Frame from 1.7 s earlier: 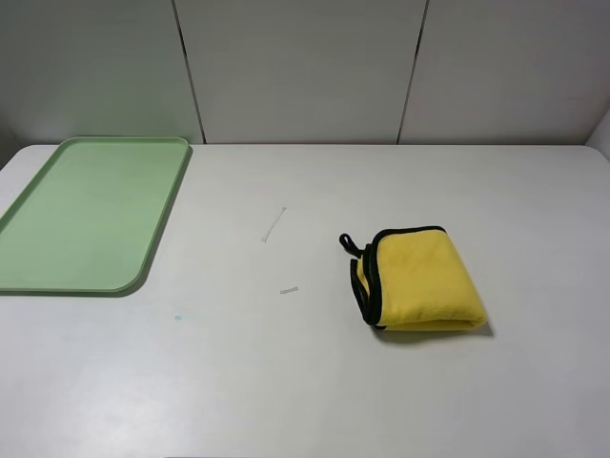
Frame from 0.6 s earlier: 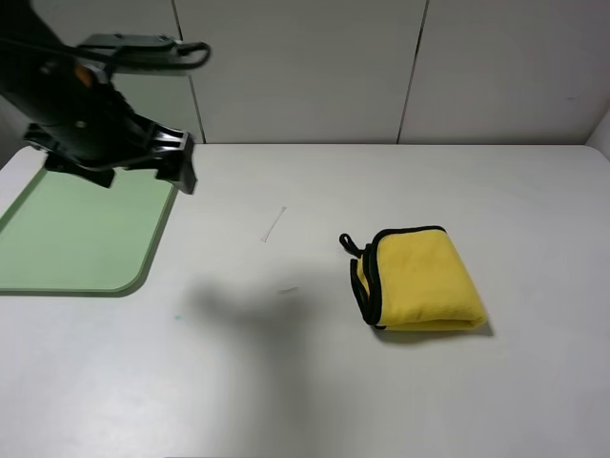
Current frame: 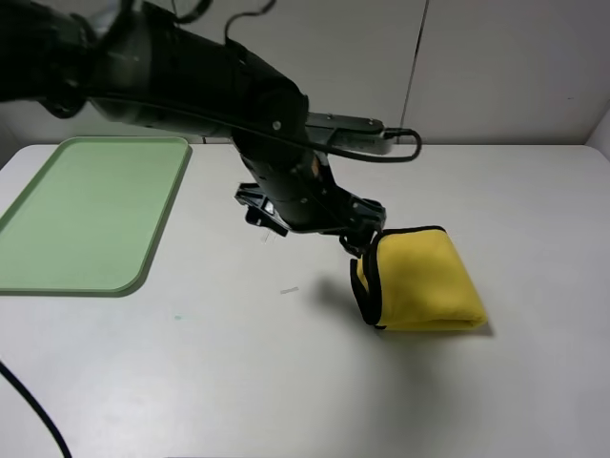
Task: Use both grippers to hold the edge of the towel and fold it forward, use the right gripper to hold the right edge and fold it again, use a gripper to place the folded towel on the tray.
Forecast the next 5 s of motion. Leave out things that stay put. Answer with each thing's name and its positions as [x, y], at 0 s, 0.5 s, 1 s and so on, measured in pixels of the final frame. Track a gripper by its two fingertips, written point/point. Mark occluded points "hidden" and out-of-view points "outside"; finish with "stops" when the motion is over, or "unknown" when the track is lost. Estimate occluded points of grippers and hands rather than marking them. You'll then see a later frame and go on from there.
yellow towel with black trim: [417, 280] [417, 280] [417, 280] [417, 280] [422, 281] [429, 282] [390, 270] [334, 252] [277, 234] [214, 224] [151, 209]
black gripper: [261, 226]/[357, 253] [302, 249]/[402, 270] [319, 272]/[422, 281] [324, 286]/[425, 289] [338, 286]/[428, 287] [367, 289]/[407, 289] [341, 273]/[361, 273] [291, 249]/[308, 250] [240, 224]/[256, 227] [180, 214]/[194, 218] [115, 201]/[130, 204]

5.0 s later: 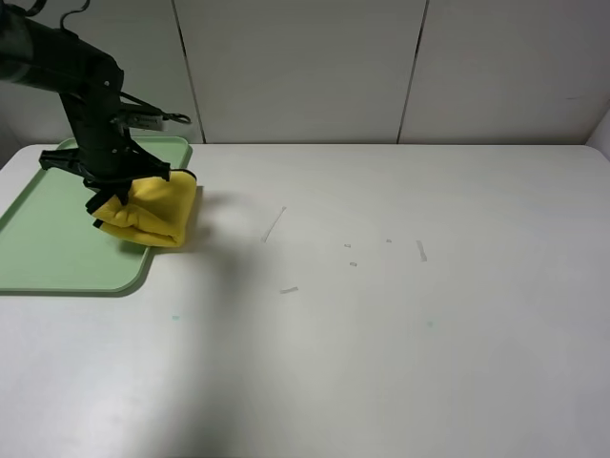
yellow towel with black trim: [146, 208] [113, 197] [92, 196] stops
black gripper: [110, 200]/[125, 203] [76, 192]/[91, 195] [33, 185]/[81, 190] [8, 174]/[81, 185] [5, 172]/[73, 179] [2, 169]/[66, 173] [0, 169]/[45, 171] outside outside outside outside

